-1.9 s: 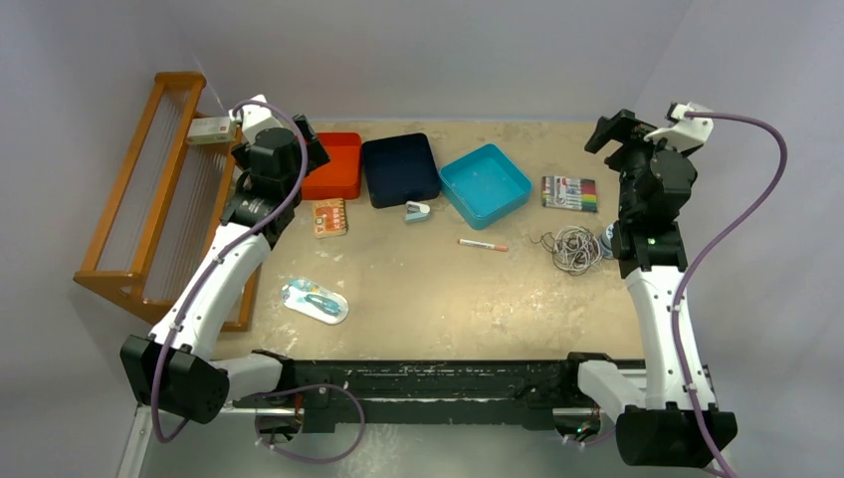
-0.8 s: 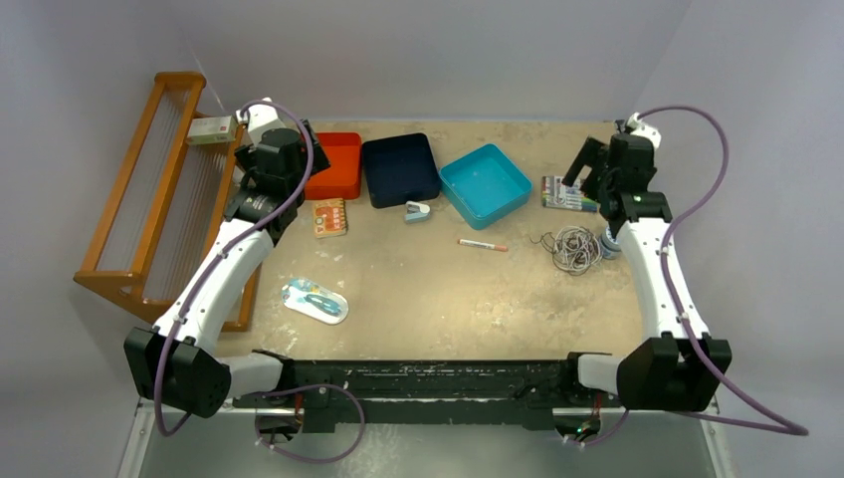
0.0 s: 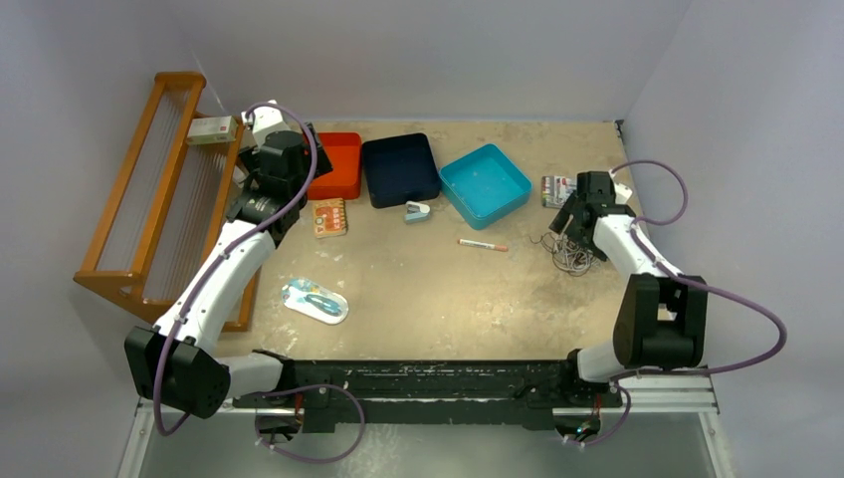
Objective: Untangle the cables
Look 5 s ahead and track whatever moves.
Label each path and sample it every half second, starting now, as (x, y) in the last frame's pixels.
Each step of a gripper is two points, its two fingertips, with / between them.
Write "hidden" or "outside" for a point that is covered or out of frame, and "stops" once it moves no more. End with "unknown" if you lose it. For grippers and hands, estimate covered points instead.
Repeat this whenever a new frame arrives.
white cable: (575, 248) (571, 252) (568, 251) (511, 220) (455, 228) (427, 242) (422, 253) stops
thin black cable: (571, 251) (567, 254) (563, 254) (510, 227) (455, 235) (427, 249) (421, 259) stops
brown cable: (575, 251) (571, 255) (568, 254) (512, 226) (456, 234) (428, 248) (423, 258) stops
robot's left gripper: (276, 167)/(316, 152) (277, 167)/(316, 152) (277, 167)/(317, 152) (279, 167)/(318, 152) (279, 167)/(318, 153) (281, 167)/(319, 154) (285, 170)/(323, 157) (293, 171)/(333, 159) (318, 193)/(354, 181) (320, 189)/(354, 174) (366, 228)/(393, 222)
robot's right gripper: (563, 233)/(596, 252) (558, 241)/(584, 255) (569, 239)/(573, 241) (522, 213)/(523, 213) (449, 222)/(450, 221) (434, 234)/(435, 234) (416, 249)/(435, 240) (420, 223)/(449, 210) (432, 212)/(462, 206) stops

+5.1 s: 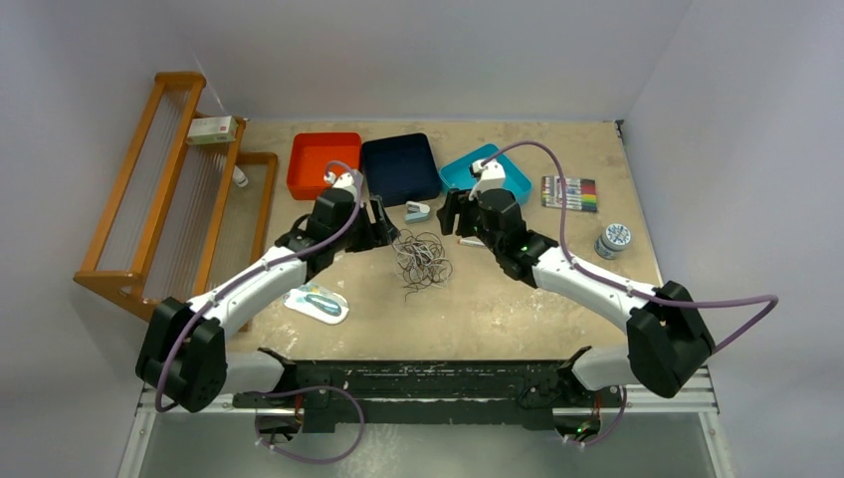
white cable: (421, 257) (421, 257) (421, 257) (418, 255) (409, 254) (403, 249) (406, 247) (409, 234) (408, 195) (397, 175) (391, 170)
thin black cable: (421, 263) (421, 263) (421, 263) (419, 260) (409, 261) (402, 258) (405, 259) (408, 261) (404, 263) stops
brown cable: (422, 261) (422, 261) (422, 261) (420, 260) (411, 261) (405, 259) (408, 260) (409, 261) (404, 264) (405, 268) (407, 271)
robot's left gripper: (374, 236)/(398, 231) (385, 243)/(399, 241) (392, 241)/(399, 240) (397, 230)/(398, 230) (394, 221)/(395, 221) (399, 212)/(400, 212) (402, 203)/(403, 203) (405, 192)/(406, 193) (405, 151)/(406, 152) (392, 104)/(393, 105) (381, 78)/(383, 79)
robot's right gripper: (438, 212)/(463, 208) (439, 213)/(461, 209) (438, 212)/(461, 207) (436, 211)/(462, 206) (433, 214)/(462, 206) (423, 218)/(450, 204) (402, 223)/(424, 205) (389, 222)/(408, 204) (389, 237)/(405, 222) (403, 259)/(419, 246) (414, 262)/(431, 249)

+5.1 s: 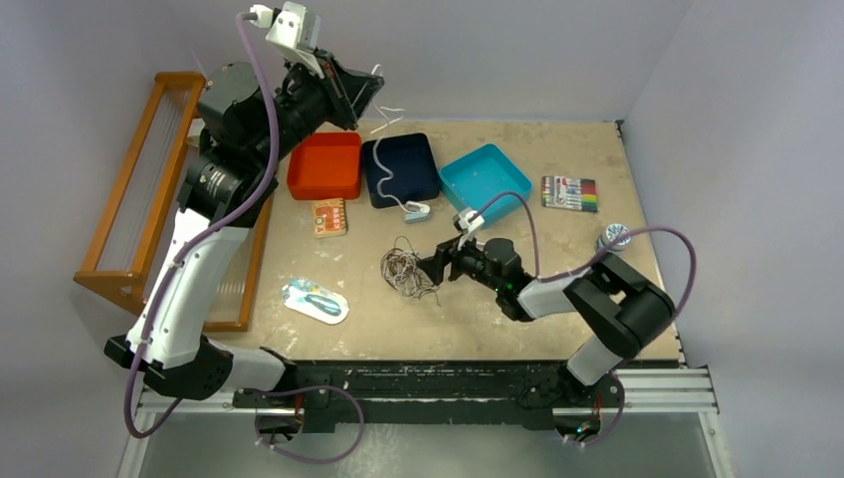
white cable: (390, 169) (390, 173) (401, 164) (397, 140) (393, 123) (394, 129) (393, 144) (392, 159) (393, 160) stops
robot's left gripper: (380, 76)/(381, 76) (385, 87)/(387, 88) (399, 88)/(401, 89) (396, 62)/(398, 62) (391, 40)/(394, 40) (393, 42)/(395, 43) (392, 69)/(394, 69) (399, 113)/(400, 114) (408, 113)/(410, 114) (407, 137)/(409, 138) (394, 151)/(395, 152)
robot's right gripper: (416, 261)/(435, 246) (439, 228)/(463, 209) (461, 205)/(491, 193) (460, 205)/(491, 193) (458, 205)/(489, 193) (457, 204)/(488, 192) (456, 205)/(486, 193) (451, 208)/(481, 195) (449, 209)/(478, 196) (442, 214)/(471, 200) (439, 215)/(468, 200)

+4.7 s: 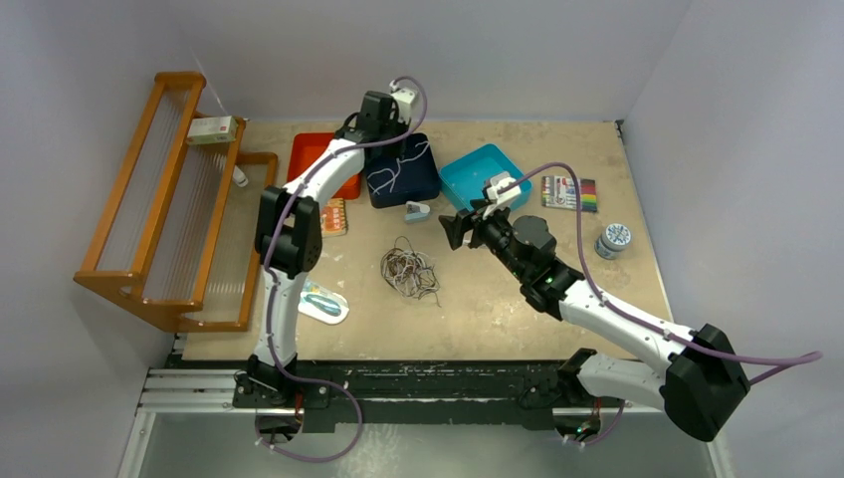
thin black cable: (409, 269) (409, 269) (409, 269) (409, 269) (409, 269) (409, 269) (409, 269) (409, 269) (409, 269) (408, 266) (407, 243)
brown cable: (409, 273) (409, 273) (409, 273) (409, 273) (409, 273) (409, 273) (409, 273) (409, 273) (409, 273) (409, 271) (407, 248)
robot's left gripper: (403, 148)/(404, 149) (387, 149)/(389, 150) (405, 149)/(406, 150) (402, 153)/(413, 158) (388, 130)/(413, 135) (365, 171)/(389, 172) (361, 220)/(382, 220) (355, 226)/(375, 224) (352, 224)/(372, 222) (349, 225)/(369, 222) (361, 219)/(382, 216)
robot's right gripper: (440, 215)/(468, 201) (439, 215)/(467, 200) (438, 215)/(467, 200) (437, 217)/(465, 202) (438, 214)/(467, 199) (437, 212)/(466, 199) (412, 239)/(432, 217) (401, 244)/(413, 224) (399, 247)/(408, 230) (399, 235)/(399, 234) (401, 203)/(401, 203)

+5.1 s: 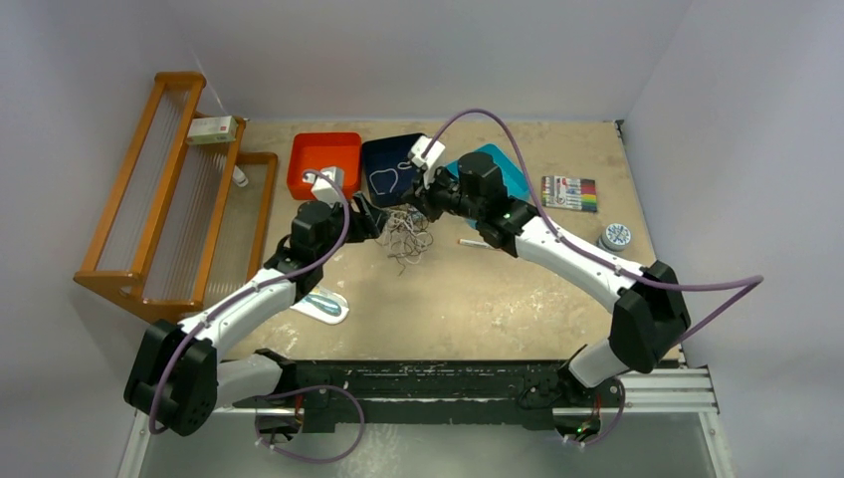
thin black cable: (406, 235) (405, 242) (405, 239) (401, 251) (408, 252) (420, 244) (423, 245) (422, 248) (423, 240) (427, 214) (434, 188)
brown cable: (406, 239) (405, 247) (405, 246) (402, 261) (409, 263) (419, 256) (422, 257) (422, 259) (419, 262) (412, 268) (404, 274)
robot's left gripper: (367, 215)/(388, 213) (375, 209)/(394, 208) (380, 205)/(398, 203) (387, 209)/(405, 207) (393, 246)/(412, 245) (377, 231)/(398, 229) (371, 211)/(397, 216) (404, 208)/(427, 218) (419, 205)/(437, 211) (416, 242)/(429, 246) (404, 265)/(416, 268)
robot's right gripper: (403, 196)/(403, 196) (402, 187)/(402, 187) (394, 197)/(394, 197) (391, 192)/(391, 192) (413, 160)/(413, 160) (428, 145)/(428, 145) (413, 158)/(413, 158) (402, 161)/(402, 161) (403, 158)/(403, 158) (427, 117)/(427, 117) (474, 69)/(474, 69)

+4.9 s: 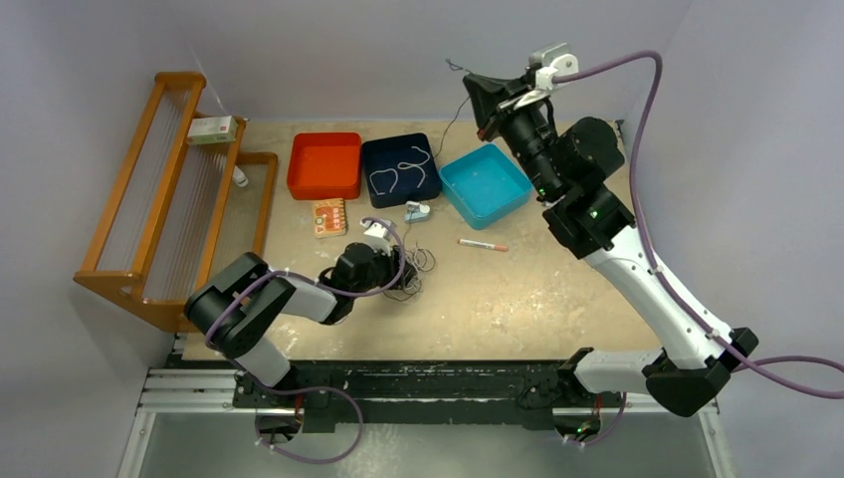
thin black cable: (430, 191) (461, 165) (482, 136) (507, 83) (605, 12) (511, 102) (531, 93) (513, 122) (517, 117) (514, 114) (506, 116)
robot's left gripper: (405, 265)/(417, 268) (399, 266)/(412, 270) (398, 268)/(411, 271) (396, 267)/(410, 271) (395, 268)/(409, 271) (387, 249)/(411, 254) (373, 240)/(399, 242) stops
robot's right gripper: (468, 73)/(468, 73) (534, 43)/(534, 43) outside outside outside outside outside (510, 42)/(510, 42) (524, 22)/(524, 22) outside outside

